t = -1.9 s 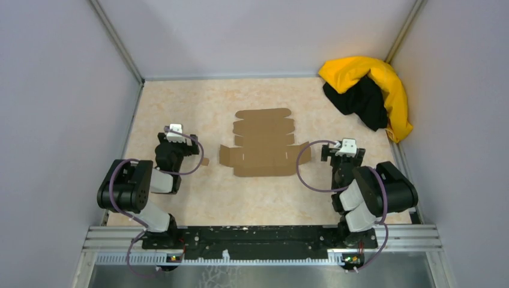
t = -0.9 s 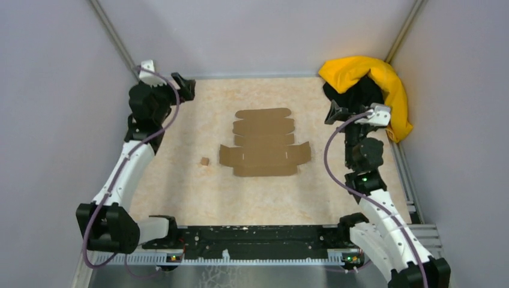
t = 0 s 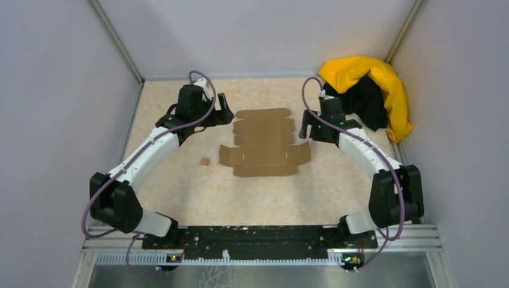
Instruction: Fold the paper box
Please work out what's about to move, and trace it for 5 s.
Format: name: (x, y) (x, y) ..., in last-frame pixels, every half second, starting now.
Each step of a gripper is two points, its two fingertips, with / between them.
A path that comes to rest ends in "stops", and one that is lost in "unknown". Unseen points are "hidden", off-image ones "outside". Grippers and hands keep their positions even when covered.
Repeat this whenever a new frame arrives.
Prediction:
robot's left gripper: (212, 118)/(232, 115) (214, 128)/(231, 126) (224, 131)/(231, 130) (222, 139)/(235, 138) (222, 148)/(234, 146) (228, 137)/(228, 137) (225, 136)/(225, 136) (230, 140)/(230, 140) (236, 142)/(236, 142) (240, 139)/(240, 139) (242, 142)/(242, 142)
robot's right gripper: (301, 135)/(319, 138) (298, 133)/(309, 134) (294, 129)/(304, 130) (294, 139)/(305, 140) (290, 149)/(300, 149) (296, 138)/(300, 138) (305, 136)/(307, 136) (300, 139)/(301, 139) (293, 140)/(295, 140) (291, 140)/(293, 140) (286, 138)/(288, 138)

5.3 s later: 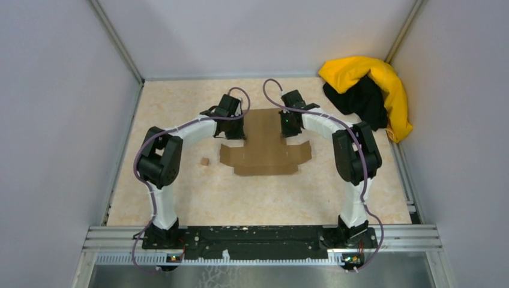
brown cardboard box blank: (265, 143) (265, 142) (259, 135) (254, 129) stops
robot's left gripper: (245, 138)/(245, 138) (248, 140)/(248, 140) (248, 136)/(248, 136) (244, 118)/(248, 118) (231, 114)/(232, 114) (226, 156)/(226, 156) (226, 158)/(226, 158) (226, 159)/(226, 159) (227, 157)/(227, 157) (230, 152)/(230, 152) (235, 152)/(235, 152)
robot's right gripper: (283, 136)/(284, 136) (280, 139)/(282, 139) (278, 137)/(281, 136) (270, 118)/(275, 117) (283, 120)/(291, 120) (292, 148)/(298, 148) (294, 152)/(299, 151) (291, 148)/(297, 148) (290, 148)/(295, 148) (288, 148)/(293, 147) (282, 147)/(287, 147)

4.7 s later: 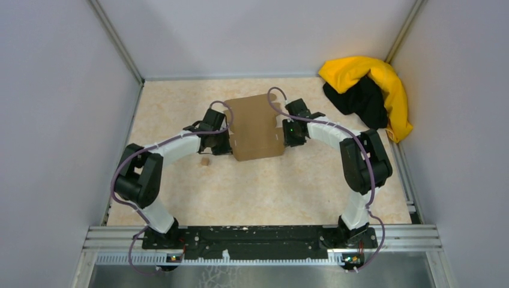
brown cardboard box blank: (255, 128) (256, 128) (256, 130) (255, 130) (255, 130) (262, 130) (262, 130) (262, 130) (262, 129) (262, 122) (264, 118)
robot's left gripper: (232, 153)/(232, 153) (238, 152)/(238, 152) (242, 153)/(242, 153) (243, 155)/(243, 155) (244, 157)/(244, 157) (240, 127)/(253, 126) (213, 140)/(231, 134) (211, 137)/(228, 130) (216, 139)/(228, 135) (225, 132)/(225, 132) (228, 110)/(228, 110)
robot's right gripper: (285, 146)/(290, 146) (280, 148)/(285, 148) (278, 149)/(283, 149) (273, 152)/(278, 151) (272, 154)/(277, 153) (266, 128)/(277, 126) (284, 116)/(295, 115) (281, 114)/(291, 112) (281, 120)/(291, 119) (283, 111)/(293, 110) (288, 113)/(298, 112)

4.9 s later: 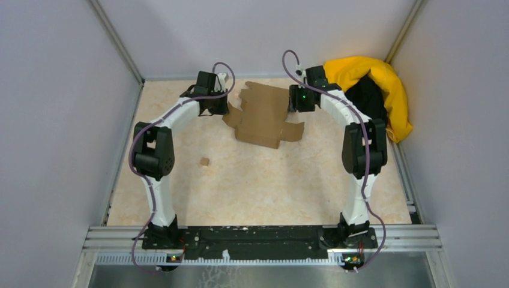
brown cardboard box blank: (263, 115) (269, 135) (270, 139) (270, 138) (270, 137) (272, 144) stops
robot's left gripper: (228, 112)/(228, 112) (234, 119)/(234, 119) (240, 112)/(240, 112) (243, 111)/(243, 111) (244, 110)/(244, 110) (246, 109)/(248, 111) (220, 108)/(237, 109) (241, 144)/(246, 143) (240, 156)/(246, 152) (237, 160)/(246, 154) (239, 162)/(248, 156)
robot's right gripper: (288, 111)/(298, 111) (287, 112)/(296, 111) (299, 104)/(313, 104) (301, 107)/(314, 107) (298, 112)/(309, 109) (288, 112)/(305, 110) (282, 123)/(301, 122) (283, 125)/(301, 124) (281, 128)/(299, 127) stops

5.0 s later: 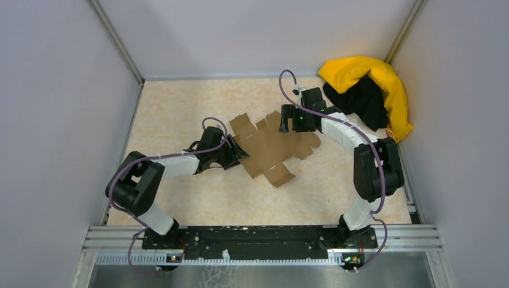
brown cardboard box blank: (273, 146) (275, 145) (277, 141) (267, 138) (259, 139) (256, 142) (254, 139) (255, 144) (256, 147) stops
robot's left gripper: (239, 162)/(248, 155) (243, 157)/(247, 154) (243, 143)/(243, 143) (234, 131)/(234, 131) (234, 121)/(234, 121) (239, 121)/(239, 121) (241, 115)/(241, 115) (243, 123)/(243, 123) stops
robot's right gripper: (280, 131)/(298, 130) (279, 131)/(298, 130) (279, 134)/(297, 133) (276, 135)/(293, 135) (277, 131)/(287, 133) (277, 136)/(285, 139) (284, 127)/(291, 131) (288, 123)/(293, 128) (286, 112)/(291, 118) (283, 108)/(287, 113) (274, 117)/(277, 121)

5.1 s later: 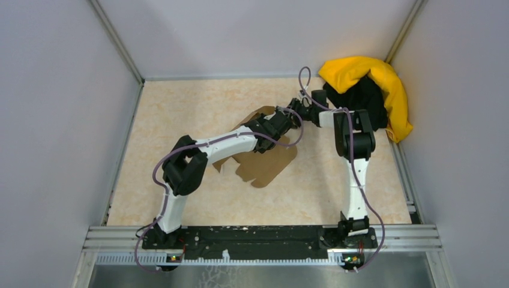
brown cardboard box blank: (257, 149) (258, 150) (258, 153) (259, 157) (261, 164) (261, 168) (261, 171) (262, 173) (262, 174) (265, 174) (267, 173)
robot's left gripper: (242, 125)/(242, 125) (244, 127)/(244, 127) (246, 129)/(246, 129) (248, 133)/(248, 133) (248, 143)/(248, 143) (247, 146)/(247, 146) (249, 151)/(249, 151) (250, 152)/(250, 152) (253, 154)/(253, 154) (254, 156)/(254, 156) (256, 157)/(256, 157)
robot's right gripper: (274, 120)/(277, 124) (274, 121)/(277, 125) (274, 121)/(277, 124) (276, 128)/(279, 131) (277, 130)/(280, 133) (278, 138)/(281, 141) (279, 141)/(281, 143) (279, 147)/(281, 149) (276, 151)/(279, 152) (273, 155)/(275, 156) (272, 150)/(274, 151)

